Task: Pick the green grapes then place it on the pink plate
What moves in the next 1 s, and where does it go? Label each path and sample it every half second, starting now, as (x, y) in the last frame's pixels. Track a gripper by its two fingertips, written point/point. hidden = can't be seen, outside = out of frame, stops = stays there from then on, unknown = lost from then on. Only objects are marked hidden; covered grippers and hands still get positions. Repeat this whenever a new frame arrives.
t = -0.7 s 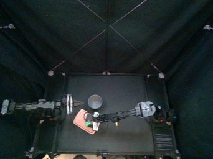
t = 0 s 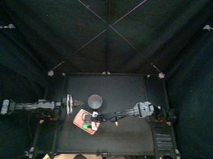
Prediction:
right gripper: (87, 127)/(86, 120) (90, 125)/(89, 117) (100, 122)/(97, 114)

